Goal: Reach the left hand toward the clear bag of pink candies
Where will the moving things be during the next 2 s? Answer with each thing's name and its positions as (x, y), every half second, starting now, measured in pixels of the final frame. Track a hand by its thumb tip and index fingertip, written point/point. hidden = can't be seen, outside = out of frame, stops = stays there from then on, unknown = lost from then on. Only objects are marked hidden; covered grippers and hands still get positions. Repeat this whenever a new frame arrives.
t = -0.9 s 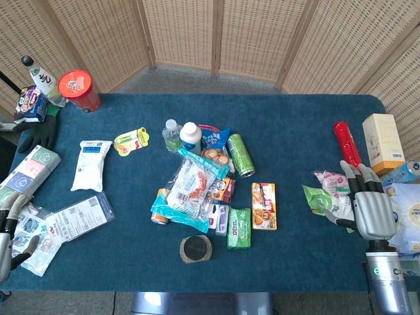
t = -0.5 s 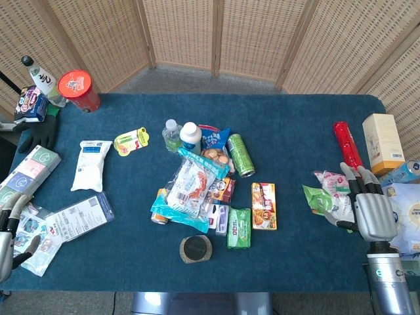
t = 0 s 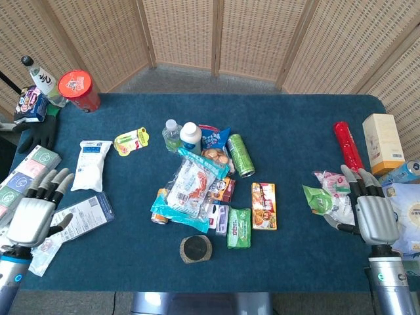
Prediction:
left robot hand: (70, 215)/(72, 175) (129, 219)/(140, 182) (161, 222)/(178, 188) (175, 219)/(194, 189) (184, 209)/(198, 184)
right robot hand: (325, 216)/(343, 166) (332, 217)/(351, 167) (336, 219)/(358, 170) (341, 224)/(366, 173) (346, 225)/(374, 175)

